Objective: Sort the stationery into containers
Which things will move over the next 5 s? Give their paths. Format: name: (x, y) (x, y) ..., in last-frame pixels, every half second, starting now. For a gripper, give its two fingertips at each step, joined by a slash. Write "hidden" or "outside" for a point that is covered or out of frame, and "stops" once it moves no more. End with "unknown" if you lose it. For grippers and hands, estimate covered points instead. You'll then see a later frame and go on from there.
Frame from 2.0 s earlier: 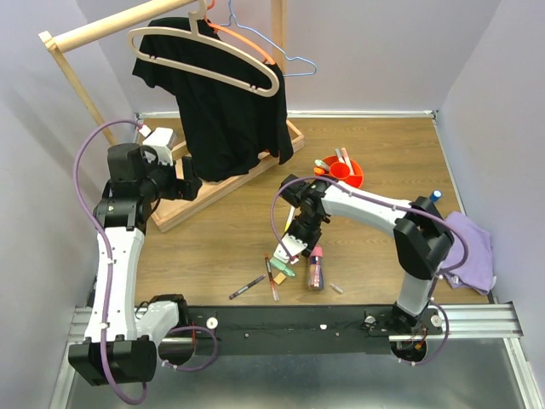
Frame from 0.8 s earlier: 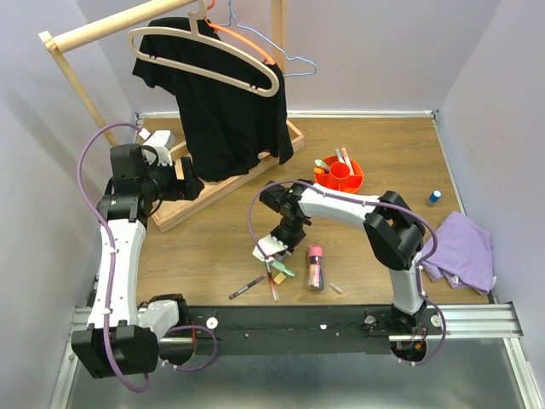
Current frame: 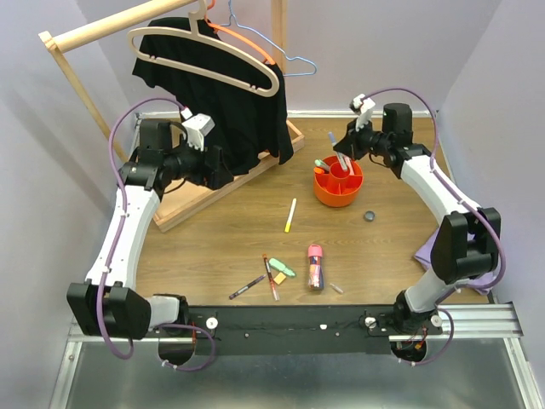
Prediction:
blue-capped white marker: (337, 148) (341, 152) (345, 156) (347, 159) (348, 161) stops
yellow-capped white marker: (290, 215) (290, 215) (290, 215) (290, 215) (290, 215) (290, 215) (290, 215) (289, 214) (288, 181) (320, 149) (348, 143)
robot's left gripper: (211, 168)/(233, 177) (217, 165)/(237, 174) (221, 163)/(241, 172) (224, 166)/(244, 176) (220, 171)/(240, 183) (190, 182)/(215, 190) (186, 189)/(211, 194) (186, 189)/(211, 194) (188, 189)/(212, 194) (207, 166)/(227, 176) (217, 169)/(236, 178)
robot's right gripper: (334, 146)/(334, 146) (345, 140)/(345, 140) (345, 153)/(345, 153) (351, 152)/(356, 150) (309, 182)/(310, 173) (297, 217)/(292, 211) (293, 221)/(286, 216) (288, 216)/(288, 216) (272, 199)/(272, 199) (329, 143)/(329, 143) (349, 144)/(349, 144)

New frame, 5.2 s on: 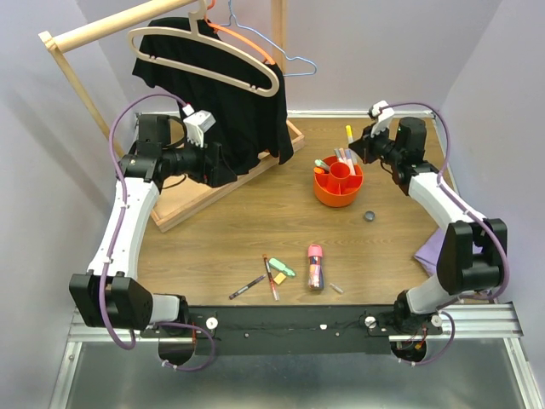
yellow-capped white marker: (352, 144) (350, 153) (351, 158) (344, 163) stops
robot's left gripper: (218, 168)/(237, 176) (221, 168)/(239, 177) (222, 169)/(240, 177) (226, 169)/(244, 178) (233, 185)/(250, 200) (240, 213)/(250, 235) (231, 223)/(241, 247) (204, 228)/(221, 245) (183, 223)/(202, 238) (164, 213)/(188, 224) (166, 215)/(190, 227)
robot's right gripper: (352, 144)/(352, 144) (350, 154)/(350, 154) (351, 160)/(351, 160) (355, 162)/(362, 159) (363, 174)/(370, 168) (354, 205)/(360, 197) (355, 212)/(360, 201) (318, 230)/(319, 218) (288, 238)/(290, 228) (273, 252)/(279, 240) (275, 257)/(282, 244)

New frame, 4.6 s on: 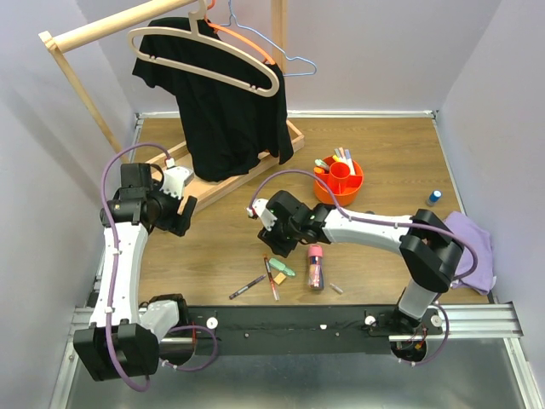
mint green highlighter: (282, 267) (282, 267) (282, 256) (281, 245) (291, 181) hidden hidden (354, 176) (352, 180) (350, 187) hidden
robot's left gripper: (164, 213)/(188, 225) (166, 215)/(190, 226) (166, 214)/(190, 225) (167, 212)/(192, 224) (178, 202)/(200, 216) (196, 195)/(215, 211) (206, 192)/(225, 208) (204, 188)/(224, 203) (204, 188)/(224, 203) (204, 186)/(225, 201) (186, 192)/(212, 203)
robot's right gripper: (274, 252)/(280, 240) (273, 260)/(281, 246) (273, 267)/(282, 252) (278, 257)/(280, 253) (282, 172)/(285, 169) (341, 151)/(345, 149) (355, 159)/(359, 157) (352, 159)/(356, 158) (349, 165)/(356, 164) (348, 157)/(361, 155) (297, 241)/(298, 226)

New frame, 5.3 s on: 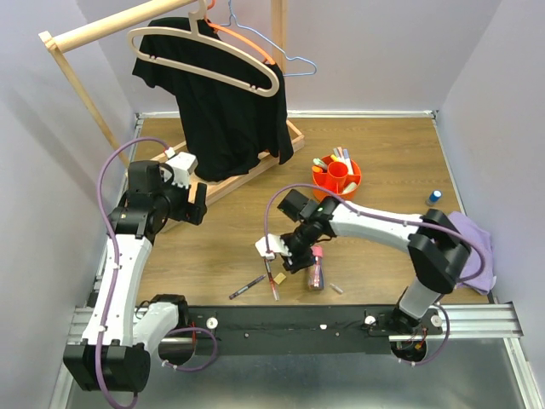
small tan eraser: (279, 278) hidden (280, 277) hidden hidden hidden (350, 181) (343, 187) (342, 188) hidden hidden
robot's left gripper: (178, 199)/(205, 208) (173, 203)/(201, 211) (174, 204)/(202, 212) (185, 201)/(211, 209) (192, 186)/(217, 195) (195, 184)/(219, 193) (196, 184)/(219, 193) (198, 186)/(221, 197) (206, 207)/(224, 226) (198, 203)/(219, 218) (171, 185)/(197, 187)
robot's right gripper: (291, 273)/(282, 258) (285, 284)/(274, 271) (278, 279)/(278, 279) (310, 197)/(310, 197) (338, 168)/(338, 168) (352, 167)/(352, 167) (348, 172)/(355, 167) (348, 177)/(356, 171) (342, 206)/(346, 198) (296, 222)/(290, 212) (281, 266)/(270, 261)

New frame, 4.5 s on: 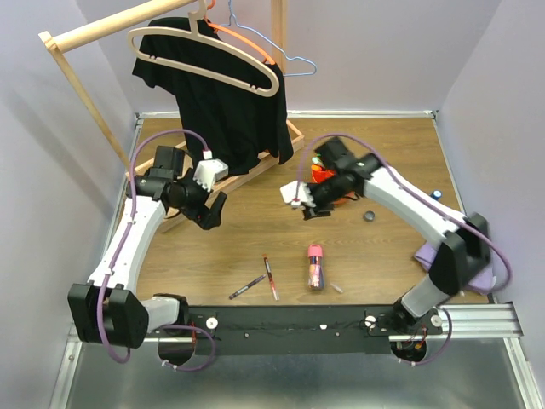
red pen with clear cap: (271, 277) hidden hidden hidden hidden (271, 277) (270, 277) (269, 202) (289, 171) (306, 159) (310, 167)
robot's left gripper: (200, 206)/(220, 222) (173, 186)/(199, 189) (168, 188)/(195, 188) (166, 196)/(193, 195) (168, 198)/(194, 197) (167, 198)/(194, 197) (167, 200)/(193, 199) (178, 201)/(203, 204) (203, 202)/(224, 212) (200, 193)/(221, 204) (199, 189)/(221, 201)
robot's right gripper: (304, 219)/(299, 208) (281, 264)/(270, 259) (282, 281)/(272, 280) (284, 284)/(274, 284) (283, 284)/(272, 284) (278, 285)/(268, 285) (271, 285)/(271, 285) (259, 225)/(259, 225) (283, 170)/(283, 170) (300, 155)/(300, 155) (305, 160)/(305, 160)

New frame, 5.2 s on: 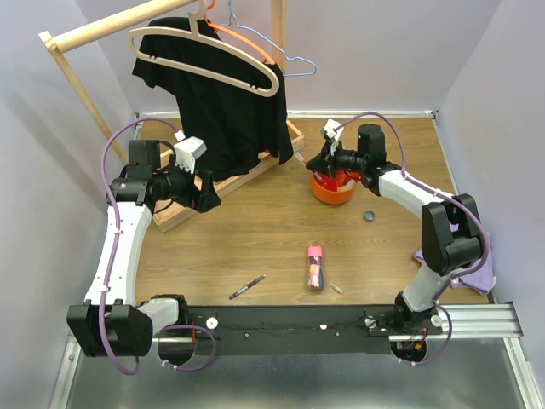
red pen with clear cap: (312, 170) (319, 179) stops
robot's left gripper: (199, 189)/(221, 201) (201, 190)/(222, 202) (223, 215)/(239, 237) (229, 208)/(245, 230) (229, 212)/(246, 233) (231, 209)/(248, 229) (232, 209)/(249, 228) (233, 208)/(251, 227) stops
robot's right gripper: (307, 164)/(307, 164) (308, 170)/(313, 161) (361, 154)/(373, 148) (424, 179)/(442, 184) (427, 185)/(445, 189) (430, 184)/(445, 188) (429, 188)/(443, 191) (430, 190)/(442, 192) (430, 191)/(442, 193) (430, 194)/(440, 196) (431, 196)/(438, 197)

